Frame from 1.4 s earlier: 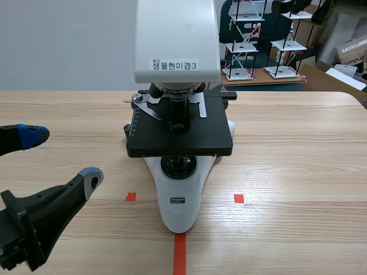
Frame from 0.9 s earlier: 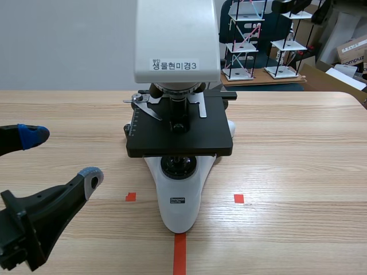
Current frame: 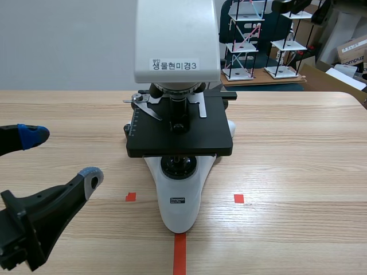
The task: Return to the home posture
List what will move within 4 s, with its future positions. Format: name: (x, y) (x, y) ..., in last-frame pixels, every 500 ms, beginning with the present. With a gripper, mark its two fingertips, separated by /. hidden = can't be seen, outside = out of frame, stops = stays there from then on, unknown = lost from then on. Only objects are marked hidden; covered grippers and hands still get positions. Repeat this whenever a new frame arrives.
robot's right gripper: outside outside (343, 46)/outside (296, 159)/(342, 119) (283, 175)/(332, 136) stops

